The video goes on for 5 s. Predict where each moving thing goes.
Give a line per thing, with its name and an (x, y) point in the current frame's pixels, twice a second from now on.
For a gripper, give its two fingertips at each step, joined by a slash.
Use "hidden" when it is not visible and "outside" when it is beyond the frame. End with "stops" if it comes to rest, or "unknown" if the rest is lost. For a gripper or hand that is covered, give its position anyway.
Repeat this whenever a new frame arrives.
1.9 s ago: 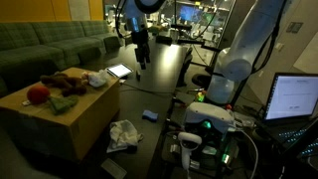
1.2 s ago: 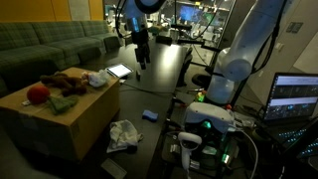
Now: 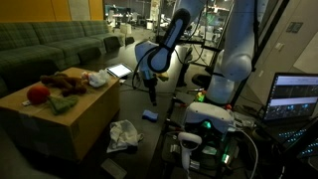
blue sponge: (150, 116) (150, 116) (150, 116) (150, 115) (150, 113) (150, 110) (149, 105) (144, 94) (139, 83) (128, 71) (112, 62)
gripper: (154, 97)/(155, 105) (153, 105)/(153, 113) (150, 109)/(150, 116) (150, 111)/(149, 119) (149, 111)/(149, 119) (149, 111)/(149, 116) (149, 113)/(149, 114) (148, 109)/(148, 110) (141, 92)/(141, 93) (127, 74)/(126, 75) (111, 64)/(110, 65)

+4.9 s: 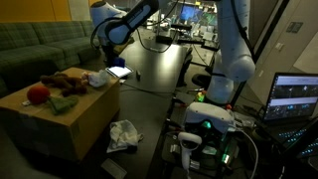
blue sponge: (116, 62) (101, 63) (87, 64) (80, 68) (77, 74) (76, 78) stops
white and pink plush toy: (96, 78) (96, 78) (96, 78) (96, 78) (97, 78) (97, 78) (97, 78) (99, 78) (101, 78) (104, 77) (106, 77)
gripper: (115, 66)/(114, 67) (99, 62)/(98, 63) (85, 65)/(84, 66) (77, 70)/(76, 71) (74, 73)/(72, 76) (73, 66)/(67, 75) (83, 63)/(77, 72) (95, 67)/(89, 76) (102, 72)/(98, 80) (108, 75)/(105, 82) (108, 78)/(107, 80)

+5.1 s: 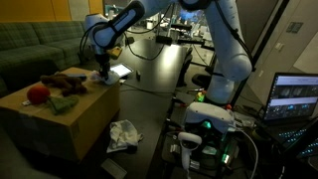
white and pink plush toy: (106, 77) (119, 75) (137, 86) (142, 100) (142, 109) (145, 116) stops
gripper: (108, 79)/(108, 80) (120, 78)/(120, 79) (138, 88)/(138, 88) (145, 102)/(145, 103) (143, 106)/(143, 108) (141, 101)/(139, 107) (134, 90)/(132, 98) (120, 73)/(116, 81) (102, 65)/(97, 74) (84, 64)/(78, 73) (73, 67)/(67, 76)

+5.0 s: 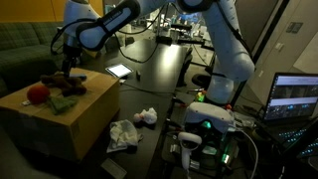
brown teddy bear: (65, 84) (65, 84) (65, 84) (68, 83) (71, 82) (76, 80) (86, 81) (111, 88) (131, 95) (133, 105) (131, 113)
gripper: (73, 67)/(67, 76) (67, 74)/(62, 83) (70, 80)/(66, 89) (71, 83)/(69, 88) (73, 86)/(73, 87) (73, 83)/(73, 84) (90, 85)/(89, 85) (115, 91)/(115, 91) (134, 98)/(134, 99) (137, 109)/(137, 110) (134, 112)/(134, 115)

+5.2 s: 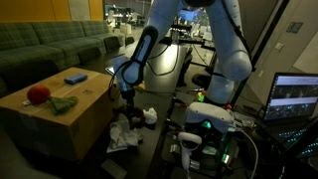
brown teddy bear: (130, 115) (129, 123) stops
white cloth: (123, 136) (123, 137) (123, 137) (123, 137) (123, 137) (124, 137) (124, 137) (120, 127) (115, 112) (109, 97) (100, 80)
gripper: (133, 111)/(133, 117) (128, 115)/(128, 124) (122, 127)/(123, 137) (121, 133)/(120, 145) (124, 134)/(123, 146) (124, 135)/(123, 146) (123, 138)/(122, 142) (122, 135)/(122, 136) (115, 115)/(115, 116) (111, 96)/(111, 97) (101, 77)/(100, 77)

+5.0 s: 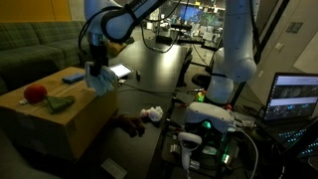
white cloth: (100, 80) (89, 70) (80, 79) (79, 81) stops
gripper: (101, 77)/(100, 77) (90, 68)/(90, 69) (83, 73)/(79, 76) (74, 66)/(63, 74) (61, 68)/(49, 78) (49, 72)/(34, 81) (38, 73)/(21, 82) (33, 87)/(16, 98) (39, 99)/(26, 111) (36, 94)/(24, 106) (40, 84)/(29, 96)

